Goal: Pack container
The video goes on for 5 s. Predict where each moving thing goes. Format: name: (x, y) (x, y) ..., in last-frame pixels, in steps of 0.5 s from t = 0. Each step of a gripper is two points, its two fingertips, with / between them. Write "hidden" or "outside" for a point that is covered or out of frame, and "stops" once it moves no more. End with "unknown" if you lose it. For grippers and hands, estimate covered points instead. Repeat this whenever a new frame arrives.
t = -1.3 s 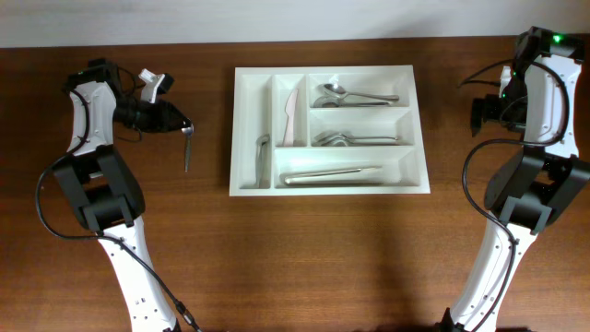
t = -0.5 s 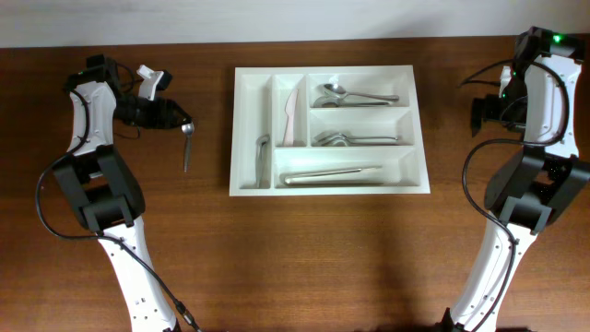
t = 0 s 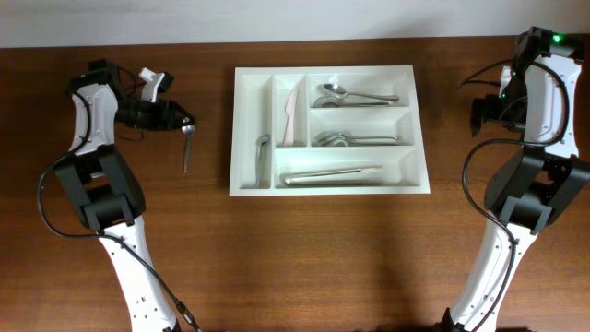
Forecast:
robot's left gripper: (182, 121)/(194, 120) (188, 126)/(196, 124) (184, 128)/(189, 127) (184, 127)/(190, 126) (185, 127)/(192, 126) (188, 129)/(192, 128) (187, 128)/(192, 127) (189, 126)/(197, 125) (200, 129)/(205, 129) stops

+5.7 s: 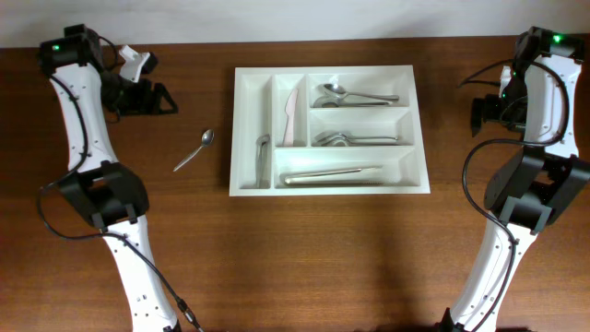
robot's left gripper: (153, 111)/(178, 111) (192, 109)/(221, 118) (175, 129)/(204, 135) (180, 145)/(210, 150) (188, 138)/(218, 144) (187, 140)/(218, 147) (185, 135)/(216, 142) (193, 134)/(209, 137) stops

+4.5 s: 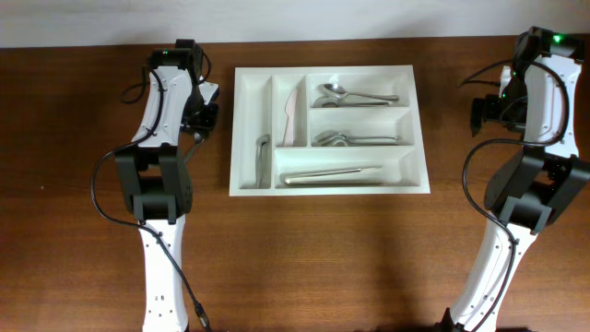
small metal teaspoon: (191, 153) (192, 146) (194, 139) (212, 132) (237, 126) (251, 127) stops
robot's left gripper: (197, 134)/(205, 136) (197, 134)/(205, 135) (195, 118)/(204, 119) (230, 106)/(238, 108) (243, 104)/(252, 104) (253, 106)/(262, 104) (252, 106)/(265, 103) (239, 90)/(258, 85) (126, 49)/(156, 41) (60, 86)/(111, 82) (89, 254)/(160, 245)

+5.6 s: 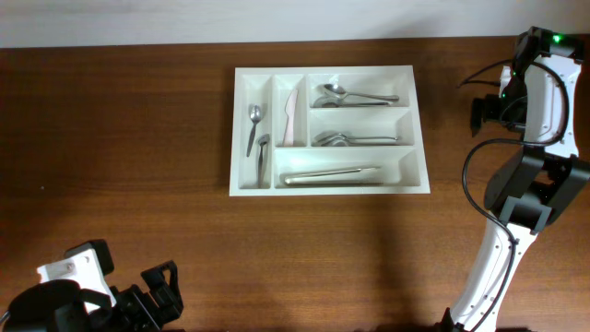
robot's left gripper: (120, 288)/(175, 264) (135, 207)/(192, 213) (156, 207)/(209, 218) (156, 196)/(209, 208) (162, 206)/(212, 216) (145, 210)/(197, 212) stops
robot's right gripper: (474, 134)/(518, 140) (474, 134)/(518, 140) (474, 134)/(518, 140) (474, 134)/(518, 140) (474, 134)/(518, 140) (474, 134)/(518, 140) (474, 134)/(518, 140) (474, 134)/(518, 140) (467, 109)/(516, 111) (453, 157)/(512, 152) (480, 180)/(551, 179)

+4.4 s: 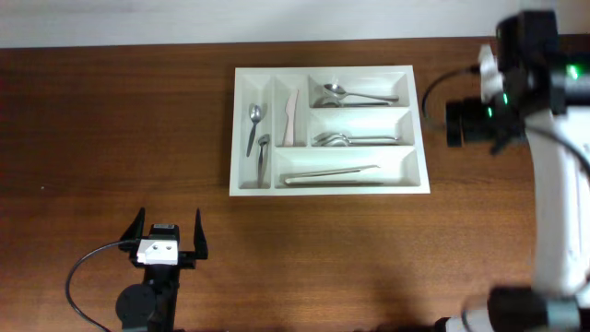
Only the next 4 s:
robot's right gripper: (451, 138)/(508, 133) (474, 205)/(542, 203) (462, 177)/(532, 169) (439, 195)/(504, 185) (421, 195)/(476, 186) (407, 205)/(456, 196) stops

